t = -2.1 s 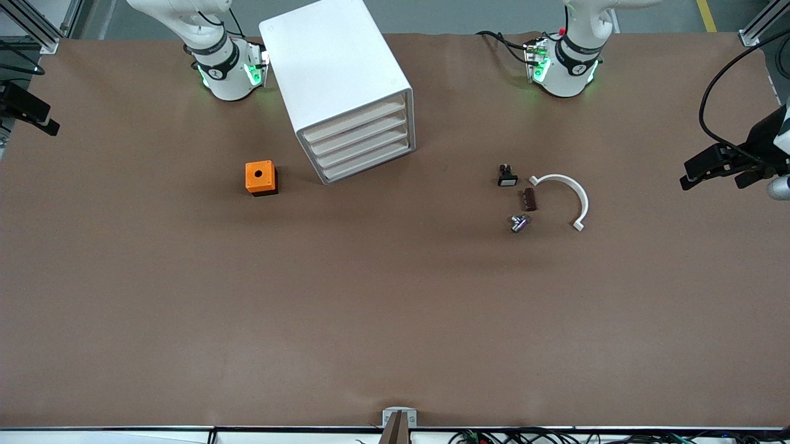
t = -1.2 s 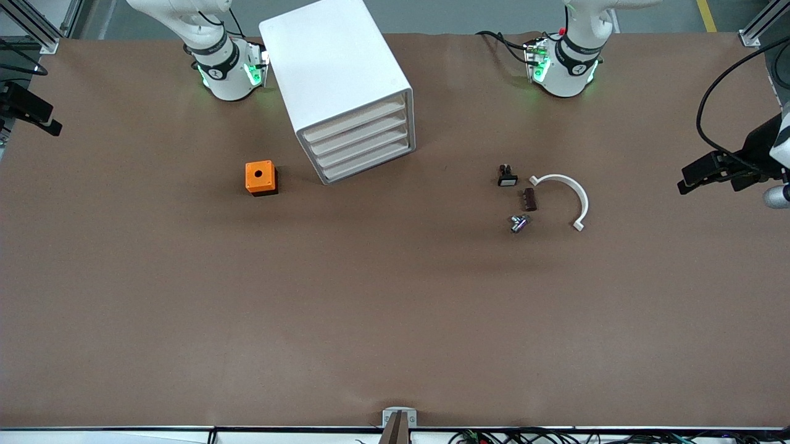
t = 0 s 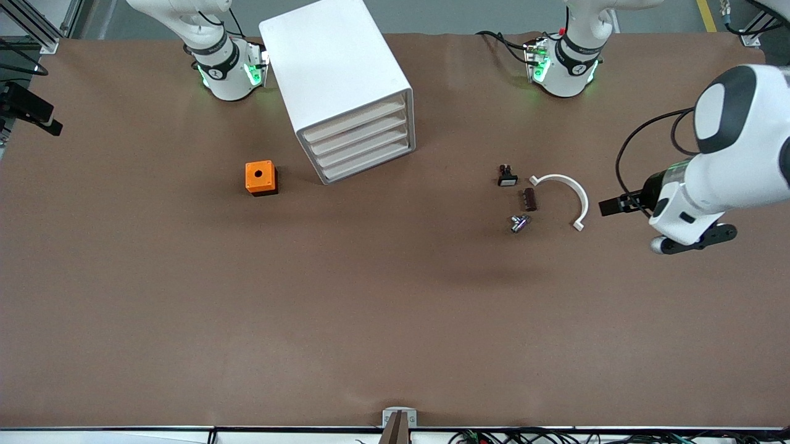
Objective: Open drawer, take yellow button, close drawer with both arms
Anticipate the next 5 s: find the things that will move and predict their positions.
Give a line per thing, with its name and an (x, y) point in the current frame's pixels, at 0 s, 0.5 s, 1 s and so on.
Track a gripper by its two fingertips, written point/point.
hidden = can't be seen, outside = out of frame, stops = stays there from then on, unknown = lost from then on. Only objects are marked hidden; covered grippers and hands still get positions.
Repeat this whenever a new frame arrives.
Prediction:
robot's left gripper: (602, 210)/(643, 199) (564, 214)/(600, 200) (527, 211)/(557, 188) (490, 207)/(513, 178) (466, 202)/(480, 169) (441, 198)/(448, 165) (423, 186)/(428, 154) (403, 164)/(407, 134) (390, 140)/(393, 123) (387, 122)/(390, 106) (383, 112)/(385, 97)
robot's right gripper: (4, 127)/(58, 131) (7, 127)/(61, 131) (8, 127)/(61, 131) (8, 127)/(62, 131) (8, 127)/(62, 131) (7, 129)/(61, 132) (1, 133)/(56, 136) (14, 149)/(67, 153) (33, 180)/(81, 185) (30, 187)/(75, 194) (33, 187)/(77, 194)

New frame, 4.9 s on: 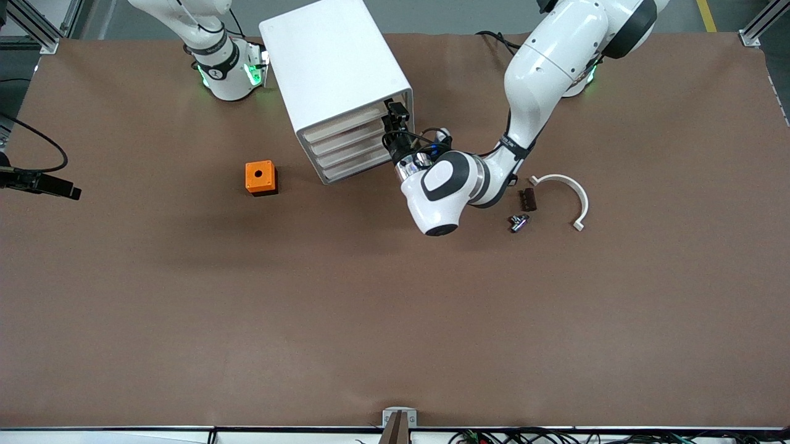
white drawer: (334, 75) (334, 75) (334, 75) (348, 103) (357, 121) (361, 131) (365, 139) stops
yellow button with black body: hidden hidden hidden (359, 117) (368, 131) (372, 141) (375, 151) stops
robot's left gripper: (384, 114)/(386, 99) (381, 105)/(382, 97) (382, 105)/(382, 100) (390, 121)/(390, 116) (402, 140)/(403, 136) (411, 153)/(412, 148) (416, 160)/(417, 154) (421, 184)/(430, 158) (429, 202)/(446, 171) (443, 237)/(462, 204) (444, 250)/(467, 220)
robot's right gripper: (32, 187)/(76, 194) (36, 186)/(79, 196) (40, 184)/(80, 195) (50, 181)/(88, 197) (69, 172)/(100, 198) (106, 156)/(134, 185) (154, 132)/(185, 161) (243, 114)/(274, 142) (303, 115)/(332, 144) (335, 129)/(361, 158) (351, 135)/(377, 163)

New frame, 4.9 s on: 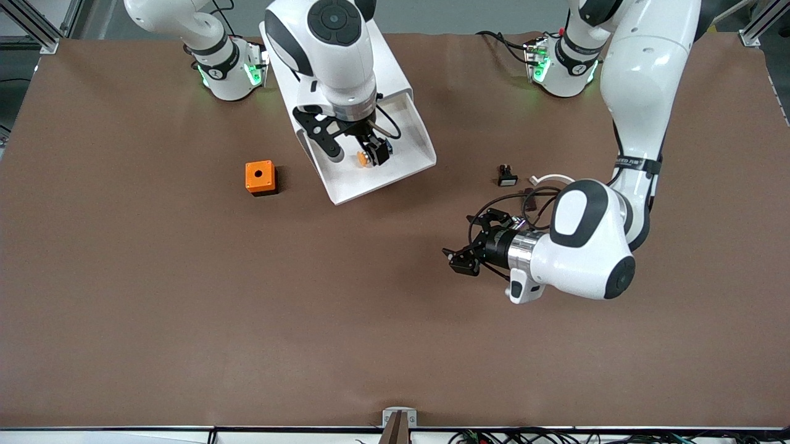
yellow button with black body: (375, 153) (375, 153) (375, 153) (375, 153) (375, 153) (372, 151) (357, 151) (295, 166) (177, 199) (122, 221) (89, 240)
robot's left gripper: (445, 251)/(467, 220) (448, 249)/(474, 223) (446, 254)/(476, 230) (441, 249)/(475, 230) (442, 250)/(476, 230) (444, 250)/(477, 231) (444, 250)/(478, 231) (437, 246)/(471, 227) (410, 224)/(446, 210) (395, 211)/(430, 199) (385, 202)/(420, 192)
robot's right gripper: (350, 135)/(376, 162) (356, 139)/(381, 165) (365, 138)/(389, 165) (367, 138)/(391, 164) (367, 137)/(391, 163) (374, 141)/(385, 153) (364, 137)/(375, 149) (302, 155)/(316, 167) (173, 181)/(190, 189) (96, 209)/(112, 213) (76, 225)/(92, 227)

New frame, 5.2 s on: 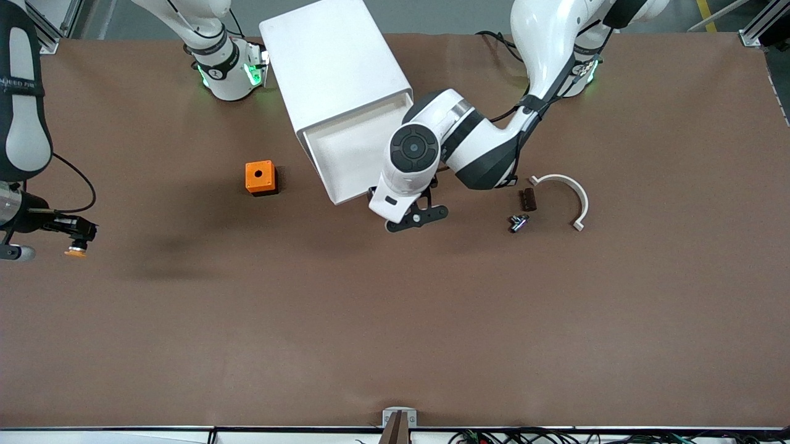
white drawer: (365, 141) (362, 133) (356, 120) (349, 107) (343, 93) (340, 85) (338, 83) (338, 83) (338, 82) (337, 79) (334, 75)
yellow button with black body: (78, 247) (85, 260) (99, 267) (103, 268) stops
robot's left gripper: (382, 199)/(418, 189) (371, 188)/(407, 180) (360, 176)/(396, 168) (353, 168)/(389, 160) (344, 157)/(380, 150) (339, 150)/(375, 143) (331, 140)/(366, 133) (330, 145)/(364, 136) (347, 168)/(381, 156) (335, 149)/(369, 141) (332, 145)/(367, 137)
robot's right gripper: (75, 231)/(90, 233) (81, 247)/(96, 249) (95, 255)/(109, 257) (97, 257)/(115, 260) (87, 252)/(118, 256) (67, 229)/(102, 233) (45, 186)/(88, 189) (30, 178)/(77, 181) (23, 174)/(73, 181) outside/(42, 133) (10, 124)/(66, 128)

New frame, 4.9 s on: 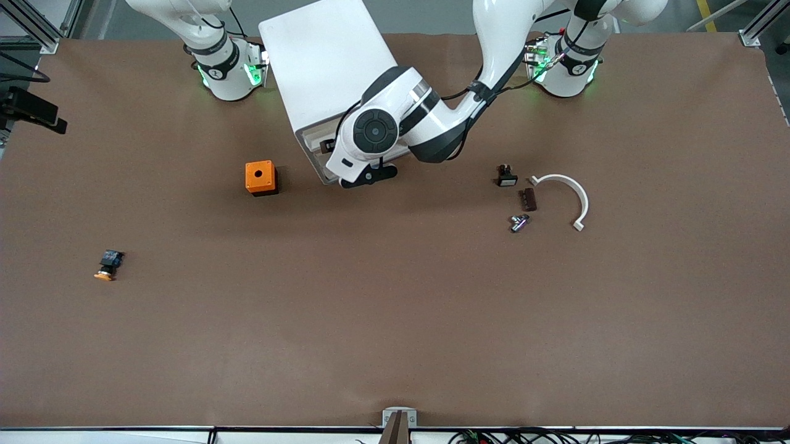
robot's left gripper: (333, 146)/(367, 138) (330, 141)/(364, 132) (329, 137)/(363, 128) (329, 138)/(363, 129) (344, 161)/(380, 148) (409, 181)/(445, 163) (456, 199)/(491, 177) (507, 192)/(546, 177) (576, 164)/(619, 156) (620, 147)/(661, 143) (629, 150)/(672, 145)
robot's right gripper: (6, 123)/(63, 128) (18, 130)/(72, 134) (4, 125)/(57, 132) outside/(47, 126) outside/(47, 128) outside/(48, 131) (1, 127)/(52, 133) (4, 129)/(55, 134) (17, 131)/(68, 135) stops

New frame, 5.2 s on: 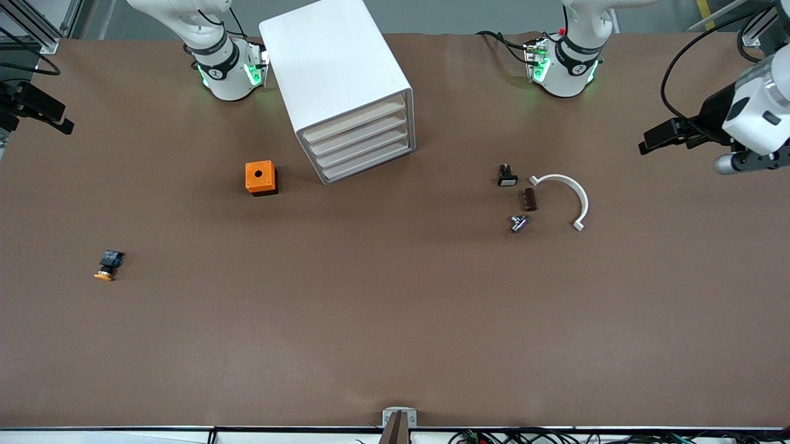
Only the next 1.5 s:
robot's left gripper: (642, 151)/(684, 145) (669, 156)/(717, 152) (671, 161)/(719, 157) (674, 160)/(724, 158)

